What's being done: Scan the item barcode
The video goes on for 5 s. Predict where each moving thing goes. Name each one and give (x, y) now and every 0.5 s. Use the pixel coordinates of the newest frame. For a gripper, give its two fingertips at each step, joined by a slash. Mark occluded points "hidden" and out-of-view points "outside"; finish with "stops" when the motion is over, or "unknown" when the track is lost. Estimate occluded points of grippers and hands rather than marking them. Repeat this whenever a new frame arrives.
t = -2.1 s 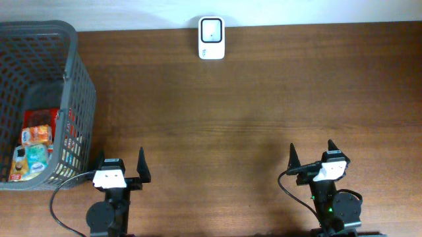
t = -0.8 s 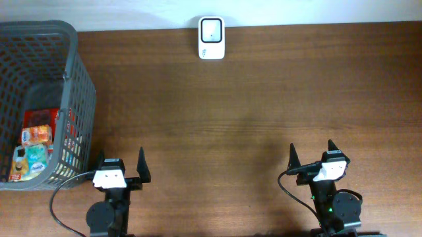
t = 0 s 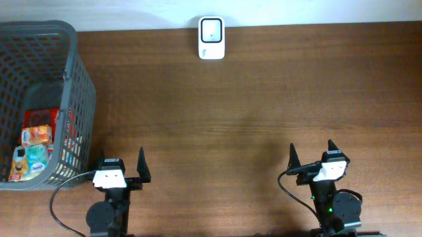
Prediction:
small orange tissue pack: (37, 135) (37, 135) (37, 135) (37, 135) hidden hidden hidden (38, 136) (40, 140) (9, 79) (142, 87)
robot's left gripper: (104, 151)/(140, 149) (104, 151)/(140, 149) (130, 143)/(163, 155) (116, 116)/(158, 140) (63, 60)/(105, 52) outside/(9, 89) (19, 143)/(34, 121) (33, 135)/(37, 129) (36, 142)/(43, 133) (3, 91)/(3, 91) (169, 46)/(169, 46)

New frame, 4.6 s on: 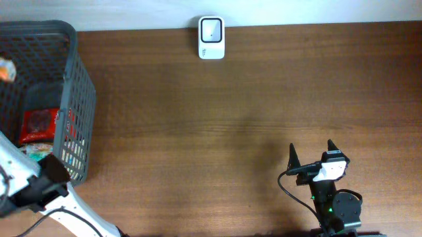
small orange tissue pack: (5, 70) (163, 90) (230, 102) (235, 108) (235, 108) (235, 108) (235, 108) (235, 108) (240, 105) (247, 100) (247, 100)
red Hacks candy bag: (45, 126) (45, 126) (45, 126) (45, 126) (45, 126) (45, 126) (66, 122) (168, 104) (216, 103) (229, 113) (229, 113)
robot's left gripper: outside (190, 55)/(190, 55) (219, 95)/(243, 102) outside/(34, 21) (23, 109)/(44, 86) (46, 133)/(62, 116) (32, 104)/(32, 104) (160, 48)/(160, 48) (212, 116)/(212, 116) (233, 94)/(245, 99) (26, 55)/(68, 36)

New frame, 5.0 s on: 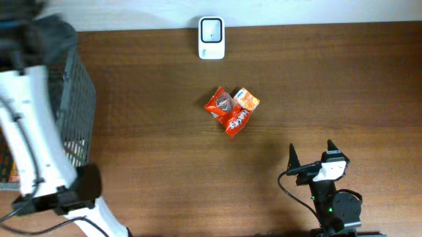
small teal tissue pack: hidden hidden (39, 161) hidden hidden (105, 75) (224, 98) (270, 124) stops
yellow snack bag: (40, 163) (40, 163) (40, 163) (41, 156) (46, 145) (50, 135) (50, 135) (50, 135) (50, 135) (51, 132) (51, 130)
robot's left gripper: (26, 55)/(68, 36) (10, 140)/(40, 113) (28, 163)/(52, 142) (41, 161)/(48, 154) (14, 111)/(14, 111) (122, 44)/(122, 44) (243, 89)/(243, 89) (248, 80)/(262, 89) (2, 76)/(42, 53) (17, 136)/(41, 108) (44, 160)/(65, 134)

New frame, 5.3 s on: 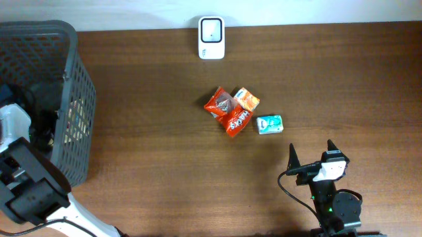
yellow snack bag: (51, 128) (66, 125) (141, 107) (216, 89) (199, 109) (191, 105) stops
robot's left gripper: (55, 150)/(67, 130) (65, 136)/(65, 136) (22, 85)/(22, 85) (200, 92)/(200, 92) (179, 102)/(198, 110) (155, 91)/(189, 100) (134, 94)/(167, 89) stops
robot's right gripper: (292, 145)/(327, 141) (292, 145)/(327, 141) (292, 145)/(327, 141) (292, 145)/(327, 141) (292, 145)/(327, 141) (292, 145)/(327, 141) (292, 145)/(327, 141) (274, 168)/(298, 140) (274, 105)/(306, 92) (243, 90)/(265, 91) (221, 107)/(237, 104)

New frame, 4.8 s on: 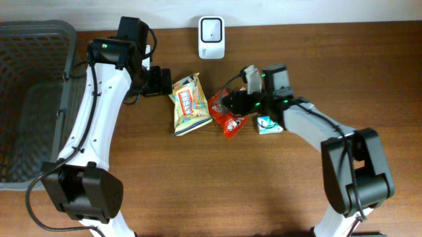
small orange tissue pack: (247, 100) (254, 98) (259, 97) hidden (261, 96) (261, 96) (261, 96) (261, 96) (261, 96) hidden hidden
red Hacks candy bag: (229, 113) (240, 115) (245, 114) (246, 115) (248, 122) (250, 124) (251, 127) (250, 130) (246, 139) (245, 144) (247, 149)
small teal tissue pack: (270, 124) (278, 127) (283, 128) stops
robot's right gripper: (224, 100)/(236, 98) (243, 111)/(259, 112) (237, 112)/(252, 110) (252, 111)/(252, 111) (235, 131)/(235, 131) (234, 130)/(234, 130) (249, 118)/(259, 117) (257, 123)/(257, 123) (253, 128)/(253, 128) (253, 121)/(254, 121) (252, 137)/(253, 137)

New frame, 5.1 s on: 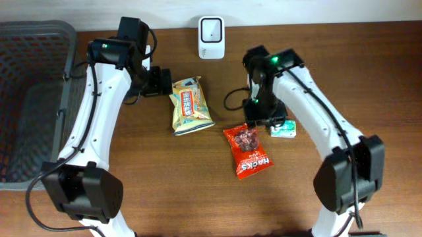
red Hacks candy bag: (248, 150) (248, 146) (250, 142) (257, 135) (262, 130) (261, 134) (260, 138) (260, 141) (263, 141) (266, 141) (266, 139)
small teal tissue pack: (283, 128) (283, 128) (283, 128) (285, 128) (286, 128) (287, 127) (287, 126) (288, 125) (288, 125) (288, 124) (291, 121)
robot's right gripper: (249, 128)/(263, 126) (235, 159)/(259, 150) (238, 141)/(240, 141) (239, 129)/(240, 131) (268, 116)/(290, 116) (242, 133)/(265, 128) (238, 139)/(248, 138) (257, 129)/(257, 129) (241, 137)/(270, 132) (230, 149)/(255, 137) (259, 133)/(260, 132)

